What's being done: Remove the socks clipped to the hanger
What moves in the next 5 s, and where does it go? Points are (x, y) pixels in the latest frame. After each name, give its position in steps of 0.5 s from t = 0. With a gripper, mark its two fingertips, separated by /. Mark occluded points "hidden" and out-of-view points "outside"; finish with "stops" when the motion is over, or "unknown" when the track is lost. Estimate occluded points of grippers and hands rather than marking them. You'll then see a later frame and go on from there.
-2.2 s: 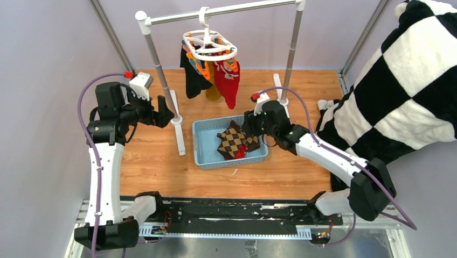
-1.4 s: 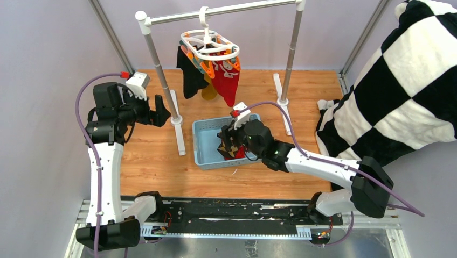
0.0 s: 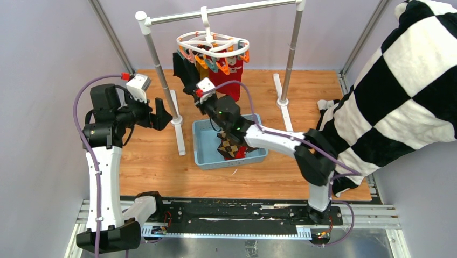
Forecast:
black sock: (189, 76) (191, 103) (196, 108) (194, 110) (192, 109) (191, 107) (193, 107) (193, 106) (193, 113) (192, 123) (193, 127)
black sock: (182, 68) (182, 85) (183, 93) (185, 94) (185, 93) (184, 92) (184, 92) (184, 90) (182, 89) (182, 84) (181, 79)
mustard yellow sock: (203, 77) (201, 86) (195, 88) (198, 88) (199, 87) (198, 86) (198, 85) (196, 84) (194, 83) (196, 83) (199, 86)
red sock: (218, 75) (214, 76) (207, 76) (210, 76) (211, 75) (211, 75) (210, 77) (208, 75) (208, 76) (210, 74) (213, 77)
red sock: (233, 78) (236, 73) (226, 68) (230, 68) (230, 67) (230, 67) (231, 68) (229, 67) (229, 68) (231, 70) (231, 76)
left gripper: (159, 98)/(173, 118) (161, 101)/(182, 122) (187, 119)/(191, 124) (191, 119)/(193, 123) (191, 117)/(193, 121) (191, 116)/(192, 119) (193, 115)/(195, 118) (193, 115)/(195, 117) (192, 115)/(194, 118) (191, 118)/(193, 120) (191, 118)/(193, 122)
right gripper: (190, 90)/(194, 88) (193, 113)/(194, 116) (196, 120)/(197, 122) (194, 124)/(196, 127) (198, 121)/(196, 129) (202, 104)/(199, 115) (201, 71)/(205, 80) (187, 66)/(192, 72) (188, 68)/(186, 77) (198, 89)/(189, 100) (196, 117)/(198, 123)

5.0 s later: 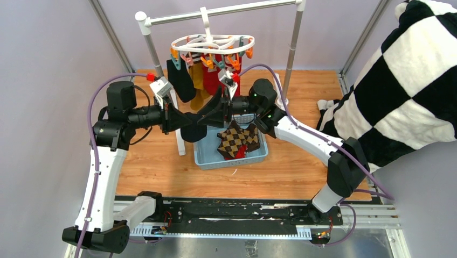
black sock: (193, 127) (206, 128) (217, 136) (228, 144) (229, 147) stops
black sock: (181, 80) (186, 70) (187, 68) (188, 68) (187, 71) (184, 71) (182, 72) (187, 80) (195, 89) (197, 97) (192, 104)
mustard yellow sock: (199, 86) (204, 79) (206, 78) (208, 78) (205, 81) (203, 81) (201, 81) (197, 85) (193, 90) (190, 94) (188, 96)
red sock: (213, 77) (219, 76) (223, 80) (226, 84) (226, 84) (219, 77) (216, 75) (214, 75) (211, 76) (209, 77) (207, 79)
left gripper: (191, 119)/(193, 122) (176, 105)/(192, 121) (167, 96)/(184, 116) (159, 89)/(176, 110) (157, 88)/(174, 109) (150, 84)/(168, 105) (146, 83)/(166, 103) (145, 85)/(167, 106) (145, 89)/(169, 108) (150, 92)/(172, 110) (160, 97)/(178, 112)
right gripper: (195, 117)/(197, 123) (209, 119)/(211, 123) (220, 126)/(223, 131) (231, 134)/(234, 140) (218, 132)/(224, 145) (180, 110)/(206, 101) (174, 87)/(190, 81) (185, 91)/(195, 90) (198, 101)/(203, 104) (202, 110)/(204, 114) (192, 116)/(195, 121)

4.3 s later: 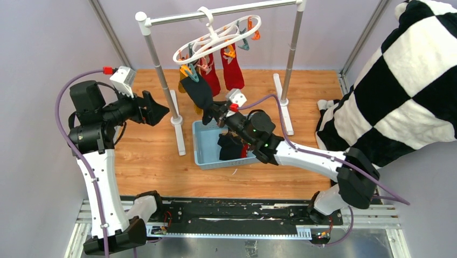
black sock: (199, 95) (194, 101) (188, 108) (184, 112) (183, 114) (181, 115) (180, 112) stops
red sock: (232, 69) (229, 70) (226, 71) (224, 71) (224, 70) stops
left gripper: (146, 91)/(169, 110) (156, 95)/(175, 111) (167, 99)/(181, 113) (175, 101)/(185, 113) (178, 100)/(185, 109) (182, 99)/(184, 105) (184, 100)/(185, 104) (186, 103)/(186, 106) (183, 103)/(184, 106) (181, 103)/(182, 107) (179, 103)/(180, 107)
right gripper: (206, 108)/(208, 112) (196, 114)/(198, 118) (186, 120)/(189, 124) (181, 123)/(182, 129) (185, 122)/(181, 133) (188, 120)/(180, 136) (192, 110)/(183, 125) (186, 90)/(181, 97) (185, 87)/(181, 92) (184, 83)/(182, 88) (183, 80)/(182, 84)

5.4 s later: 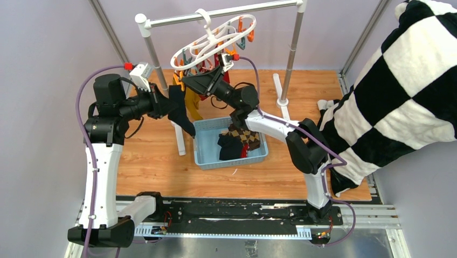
white clip hanger: (214, 41) (213, 41) (212, 41) (211, 41) (210, 41) (209, 41) (208, 41) (207, 41) (209, 40) (206, 40) (202, 39)
red sock: (205, 78) (205, 78) (204, 77) (204, 77) (204, 77) (203, 77) (202, 77) (201, 80) (204, 80) (201, 77) (195, 74)
red sock: (222, 67) (222, 67) (222, 67) (221, 68) (220, 68) (219, 67) (219, 66) (217, 69) (222, 69) (218, 66) (210, 63)
right gripper: (182, 78)/(183, 81) (180, 77)/(180, 81) (177, 76)/(178, 80) (177, 75)/(177, 79) (176, 74)/(177, 78) (175, 74)/(176, 77) (175, 73)/(175, 77) (174, 72)/(174, 76) (173, 73)/(174, 76) stops

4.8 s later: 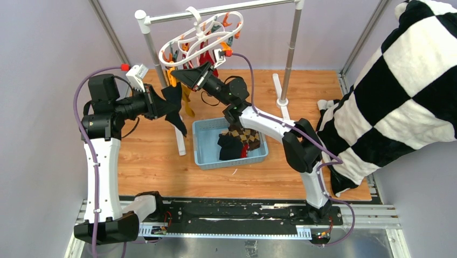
black sock: (174, 108) (176, 111) (178, 113) (179, 113) (180, 113) (178, 114) (177, 114) (178, 114) (178, 120) (177, 123) (176, 118)
left gripper: (176, 105)/(177, 109) (177, 106)/(178, 110) (179, 108)/(179, 112) (181, 112)/(181, 115) (183, 115)/(183, 119) (182, 115)/(183, 119) (183, 115)/(184, 119) (183, 116)/(184, 120) (184, 120)/(184, 124) (183, 121)/(184, 125) (181, 117)/(181, 121)
right gripper: (171, 71)/(171, 74) (175, 85)/(176, 87) (177, 93)/(177, 95) (176, 94)/(177, 97) (175, 95)/(176, 98) (172, 89)/(173, 91) (168, 77)/(169, 80) (166, 74)/(166, 77) (166, 76)/(167, 79) (181, 95)/(180, 101) (190, 121)/(188, 132)

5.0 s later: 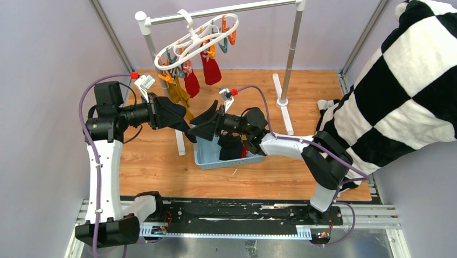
black sock: (176, 118) (194, 131) (211, 137) stops
mustard yellow sock: (179, 99) (179, 99) (180, 100) (180, 100) (181, 103) (184, 106) (186, 110) (188, 114) (190, 118) (192, 121) (192, 122)
red sock: (211, 67) (208, 71) (208, 71) (208, 71) (208, 71) (208, 72) (207, 73) (207, 74) (202, 70) (195, 62) (194, 63)
left gripper: (181, 117)/(181, 120) (165, 101)/(185, 122) (160, 97)/(182, 120) (154, 95)/(175, 117) (150, 95)/(172, 117) (148, 95)/(170, 117) (146, 96)/(169, 118) (143, 97)/(167, 119) (147, 101)/(172, 123) (157, 107)/(181, 130) (171, 120)/(181, 131)
right gripper: (190, 122)/(188, 133) (195, 125)/(196, 130) (209, 134)/(212, 138) (213, 131)/(217, 140) (209, 125)/(213, 134) (204, 120)/(207, 127) (198, 114)/(201, 119) (193, 108)/(195, 112) (192, 110)/(193, 113) (195, 120)/(196, 123) (199, 123)/(198, 128)

